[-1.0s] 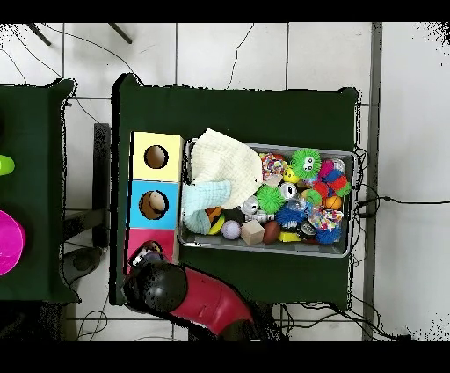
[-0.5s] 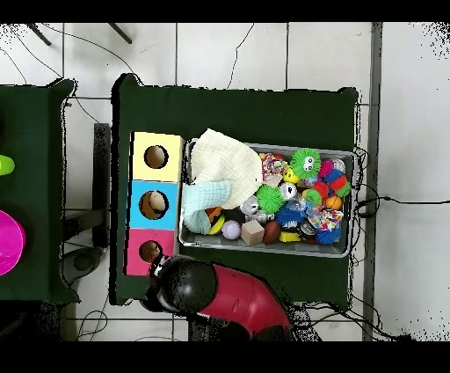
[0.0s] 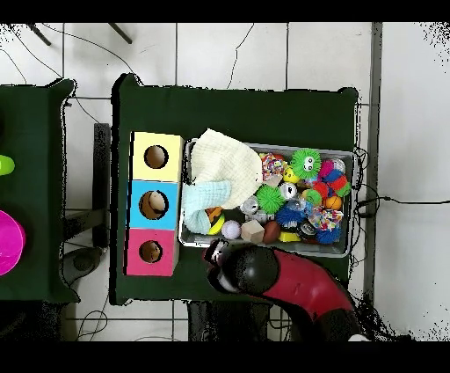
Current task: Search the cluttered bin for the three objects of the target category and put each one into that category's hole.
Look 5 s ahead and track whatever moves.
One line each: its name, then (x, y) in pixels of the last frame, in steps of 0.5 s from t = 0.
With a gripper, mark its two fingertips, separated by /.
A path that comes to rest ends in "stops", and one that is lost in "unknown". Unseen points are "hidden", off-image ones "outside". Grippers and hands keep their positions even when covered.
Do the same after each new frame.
gripper: (217, 251)/(230, 258) (259, 240)/(271, 245) (273, 228)/(286, 232) (275, 219)/(288, 223) (283, 206)/(296, 208) (295, 187)/(309, 186) (302, 181)/(316, 179) (308, 170)/(322, 168) (312, 164)/(325, 163) (310, 170)/(324, 168) (310, 172)/(323, 170)

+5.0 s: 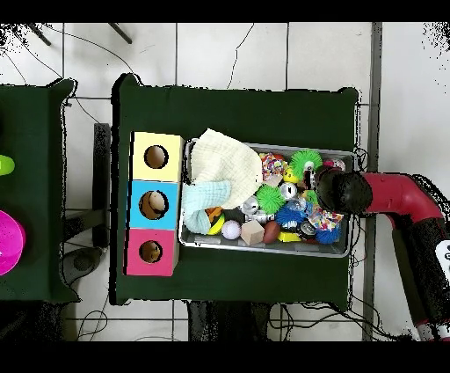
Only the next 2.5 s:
gripper: (310, 172)/(323, 170) (310, 172)/(324, 170) (310, 171)/(324, 169) (314, 169)/(314, 169) (314, 170)/(314, 170) (289, 197)/(289, 197)

